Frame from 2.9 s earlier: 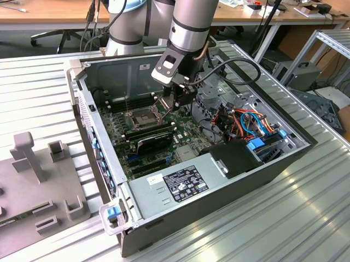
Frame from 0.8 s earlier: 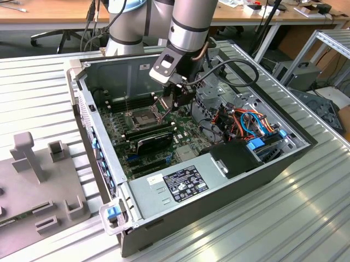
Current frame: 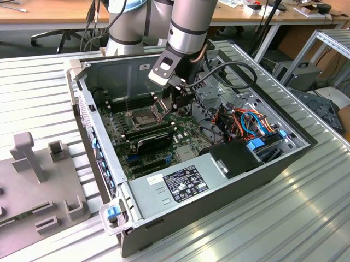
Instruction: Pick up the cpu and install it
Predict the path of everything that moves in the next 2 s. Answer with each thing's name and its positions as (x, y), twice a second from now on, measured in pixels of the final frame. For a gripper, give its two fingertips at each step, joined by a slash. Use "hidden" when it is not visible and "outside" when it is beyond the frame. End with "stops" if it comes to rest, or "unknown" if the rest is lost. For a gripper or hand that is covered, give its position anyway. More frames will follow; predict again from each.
square silver CPU: (167, 103) (164, 105) (161, 106) (158, 107) (155, 109)
gripper: (173, 110)/(166, 99) (173, 110)/(166, 99) (169, 111)/(162, 100) (165, 112)/(158, 100) (161, 113)/(153, 102)

